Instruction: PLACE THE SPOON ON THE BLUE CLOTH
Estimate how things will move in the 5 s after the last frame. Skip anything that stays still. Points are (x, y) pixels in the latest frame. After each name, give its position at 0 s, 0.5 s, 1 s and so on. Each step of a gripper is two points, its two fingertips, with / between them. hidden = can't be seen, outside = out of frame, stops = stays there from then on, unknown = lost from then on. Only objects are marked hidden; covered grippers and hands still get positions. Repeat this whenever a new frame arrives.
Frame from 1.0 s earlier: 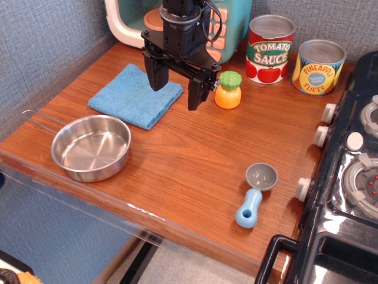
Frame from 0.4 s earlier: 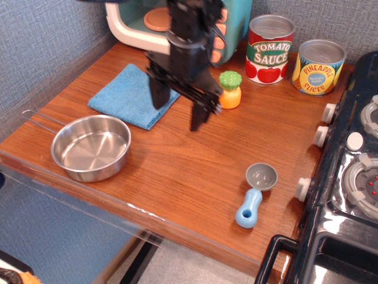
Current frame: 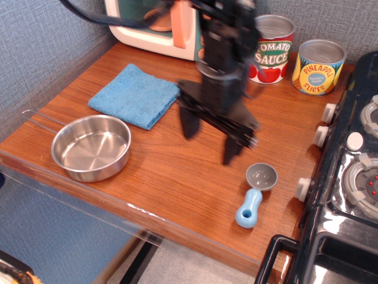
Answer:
spoon with blue handle and gray bowl: (256, 194) (256, 194) (256, 194) (255, 194) (255, 195) (254, 141) (224, 92) (169, 70) (135, 66) (132, 75) (130, 93)
black robot gripper: (188, 138)/(227, 163) (203, 169)/(242, 199) (217, 201)/(258, 234) (224, 208)/(258, 235) (230, 215)/(252, 232) (231, 160)/(255, 173) (204, 111)/(226, 120) (150, 87)/(169, 95) (116, 80)/(133, 88) (113, 89)/(129, 98) (107, 88)/(133, 104)

